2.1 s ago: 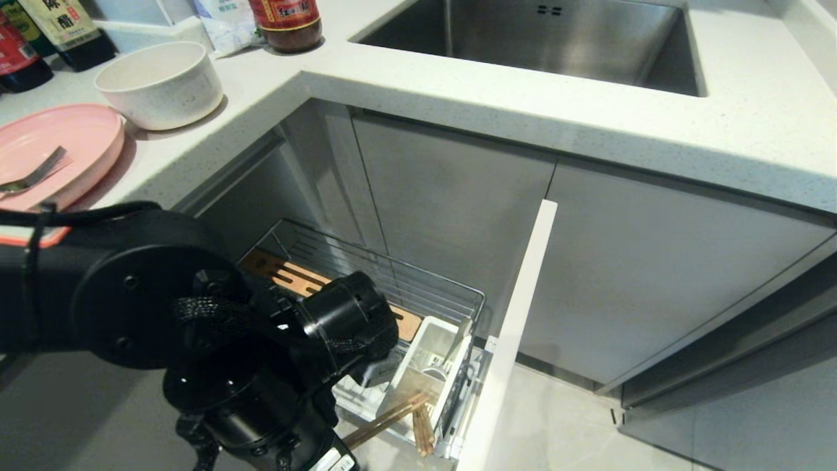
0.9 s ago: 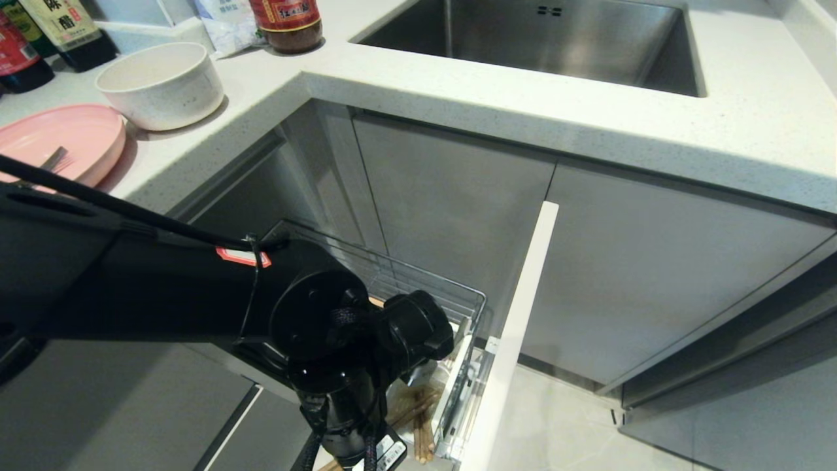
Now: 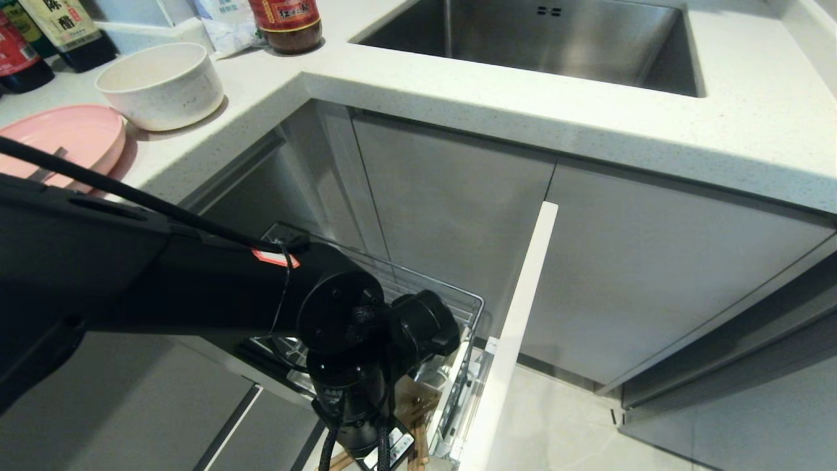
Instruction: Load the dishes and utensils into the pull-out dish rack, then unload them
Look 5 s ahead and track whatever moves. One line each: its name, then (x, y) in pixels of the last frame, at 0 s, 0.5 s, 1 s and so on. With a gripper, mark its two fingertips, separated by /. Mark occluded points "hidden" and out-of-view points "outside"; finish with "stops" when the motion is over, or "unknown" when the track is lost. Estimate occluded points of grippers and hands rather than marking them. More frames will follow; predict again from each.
wooden chopstick: (381, 434) (391, 413) stops
robot's left gripper: (370, 450)/(375, 456) (359, 431)/(390, 466) (346, 407)/(396, 457) (297, 349)/(336, 378) (210, 226)/(212, 227) outside outside outside outside outside outside

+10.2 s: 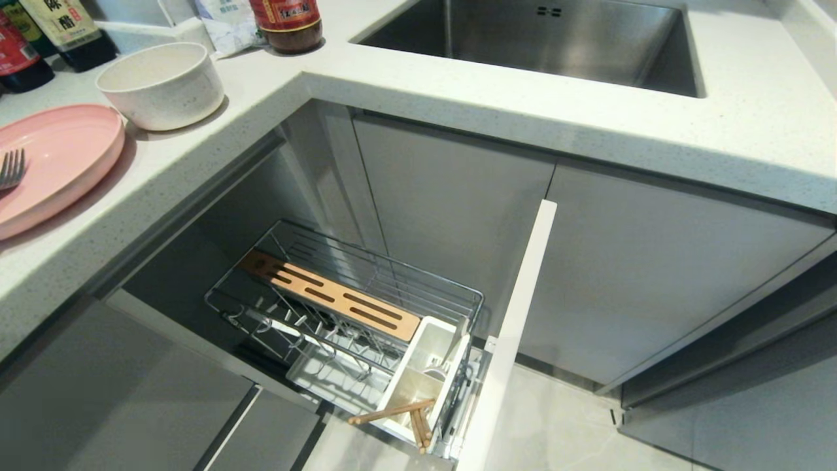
metal fork: (5, 177) (5, 177) (5, 177) (5, 177) (5, 176) (5, 175) (4, 174) (4, 177) hidden hidden (8, 99)
robot's left gripper: outside outside outside outside outside outside/(6, 210) outside/(11, 214) outside/(15, 218) outside outside outside

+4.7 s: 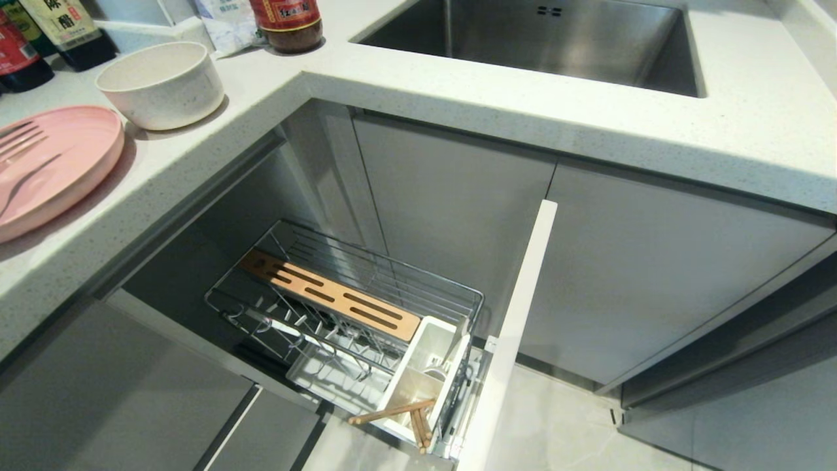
metal fork: hidden (13, 102) (89, 160) (188, 243) (270, 310) (328, 334) (363, 359) (384, 366) (401, 365) (409, 364) (415, 363)
robot's left gripper: outside outside (104, 159)/(104, 159) (237, 256)/(238, 255) (308, 303)/(309, 303) (353, 334)/(354, 334) (379, 364)/(380, 364) (392, 376)/(394, 376) (412, 372)/(413, 372) (426, 369)/(427, 369) (431, 373)/(432, 373)

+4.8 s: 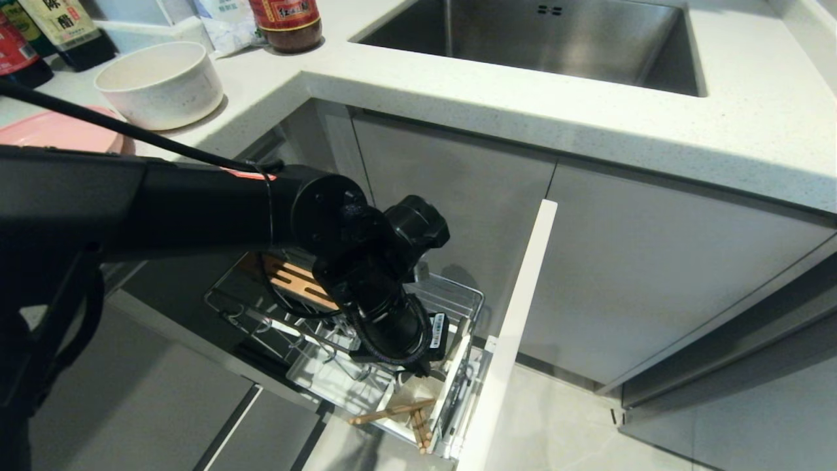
metal fork: (412, 361) (419, 365) (432, 371) (442, 376) stops
robot's left gripper: (428, 371)/(429, 371) (434, 375)/(435, 375) (434, 377)/(438, 377) (413, 373)/(458, 375) (399, 351)/(459, 350) (383, 293)/(384, 293) (274, 185)/(275, 185) (154, 56)/(156, 56) outside (153, 26)/(158, 25) (97, 39)/(166, 26)

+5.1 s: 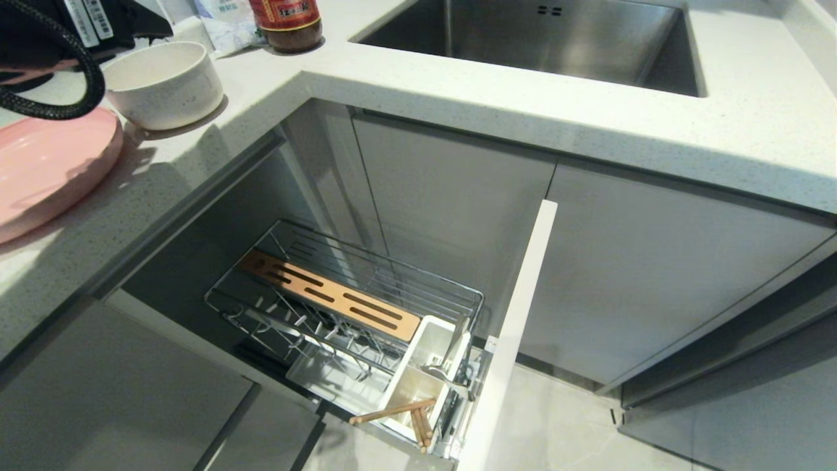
pink plate: (30, 175) (30, 175) (30, 175) (30, 175) (23, 179) (10, 186) stops
white speckled bowl: (160, 86) (160, 86) (160, 86) (160, 87) (140, 84) (100, 78) (30, 61) (89, 87) (187, 135) (279, 184) (372, 233)
robot's left gripper: (94, 41)/(168, 28) (117, 63)/(209, 52) (151, 80)/(243, 72) (163, 84)/(241, 77) (197, 78)/(200, 78) (167, 60)/(169, 59) outside (72, 16)/(72, 14) (257, 44)/(258, 40) (372, 143)/(373, 141) (413, 199)/(414, 197)

